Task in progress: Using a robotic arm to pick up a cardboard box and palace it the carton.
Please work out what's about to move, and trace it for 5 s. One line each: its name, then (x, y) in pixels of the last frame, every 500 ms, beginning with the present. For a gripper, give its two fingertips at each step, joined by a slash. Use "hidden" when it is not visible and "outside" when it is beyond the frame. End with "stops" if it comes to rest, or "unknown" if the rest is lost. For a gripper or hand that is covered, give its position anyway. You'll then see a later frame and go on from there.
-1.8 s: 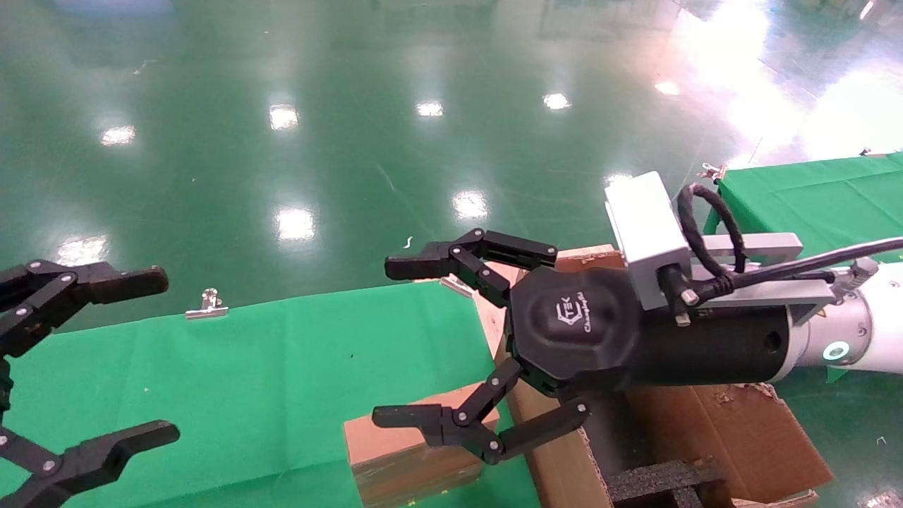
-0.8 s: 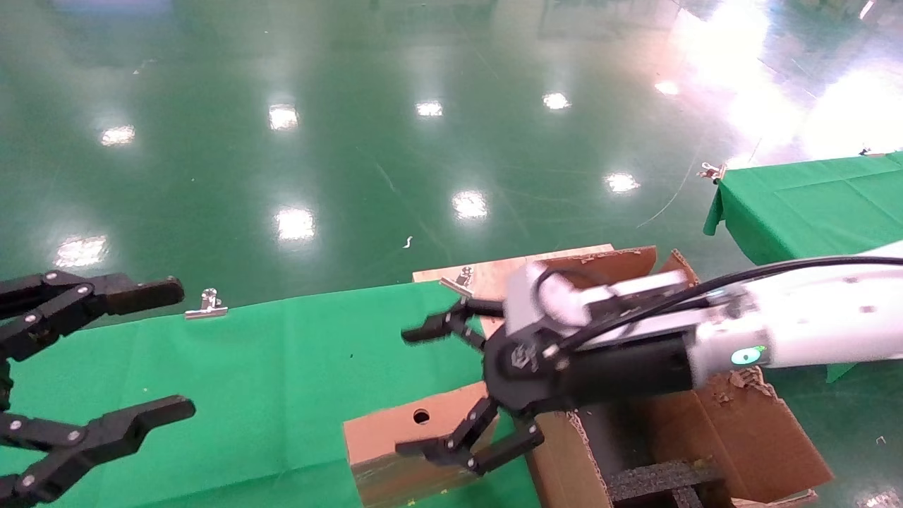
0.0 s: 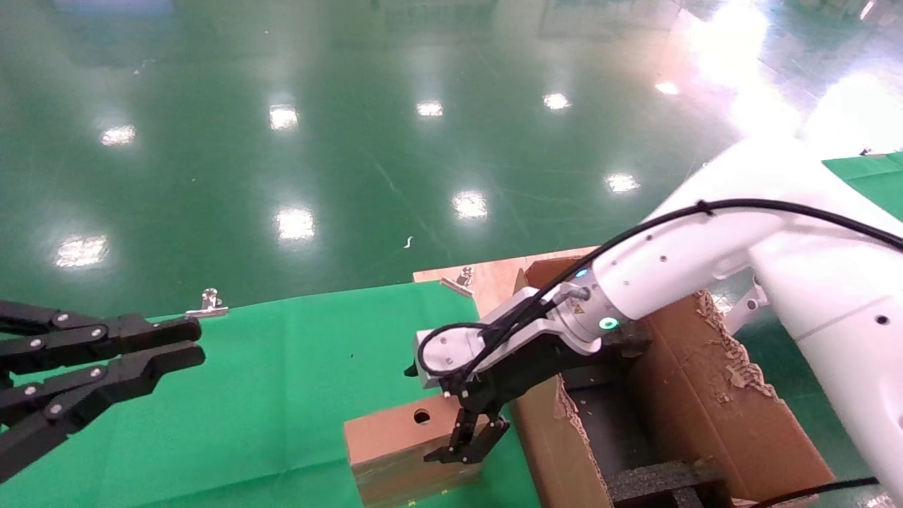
small brown cardboard box: (419, 446) (419, 446) (419, 446) (418, 441) (408, 402) (422, 254) (532, 227) (657, 280) (696, 317) (689, 319) (701, 351)
robot's left gripper: (89, 386)/(87, 357) (89, 376)/(89, 366) (88, 390)/(85, 353) (74, 425)/(70, 329) (55, 454)/(51, 315) (49, 461)/(46, 312) stops
robot's right gripper: (430, 453)/(414, 385) (444, 453)/(422, 390) (440, 450)/(421, 394) (432, 441)/(421, 407) (420, 371)/(416, 355) (440, 239)/(437, 222) (541, 208)/(540, 192) (688, 267)/(690, 253) (709, 308)/(710, 294) (706, 305)/(709, 293) (715, 334)/(723, 327)

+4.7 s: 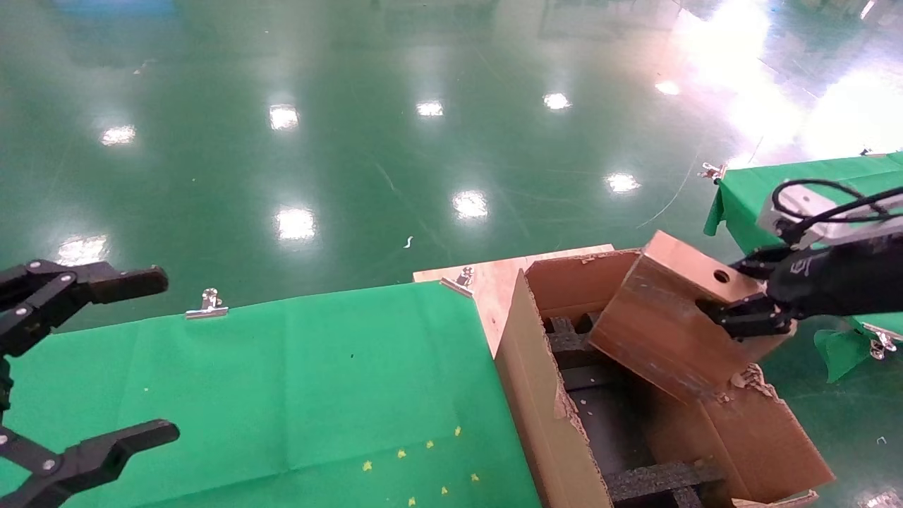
small brown cardboard box: (690, 317) (708, 373) (731, 364) (718, 368) (705, 371) (691, 379) (681, 388) (674, 397) (670, 404) stops
robot's right gripper: (709, 311)/(715, 301) (721, 344)/(730, 339) (741, 335)/(752, 332) (733, 331)/(743, 329) (711, 342)/(719, 340) (696, 360)/(704, 358) (683, 374)/(691, 373) (668, 385)/(675, 383) (662, 398)/(668, 396) (659, 399)/(668, 396) (655, 385)/(675, 380)

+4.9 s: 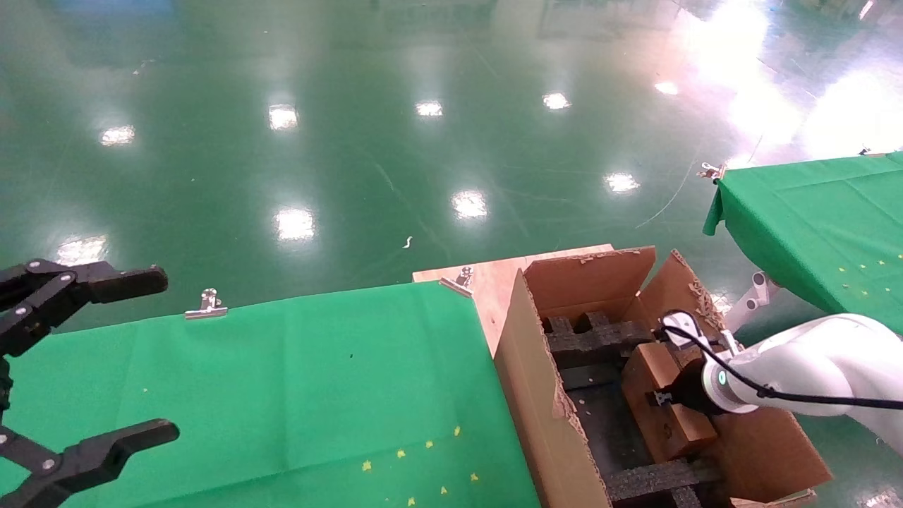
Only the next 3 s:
small brown cardboard box: (669, 404) (663, 415) (659, 425) stops
robot's right gripper: (657, 390)/(674, 385) (626, 333)/(660, 323) (568, 231)/(612, 214) (553, 218)/(598, 200) (513, 266)/(554, 243) (458, 316)/(492, 280) (405, 358)/(429, 296)

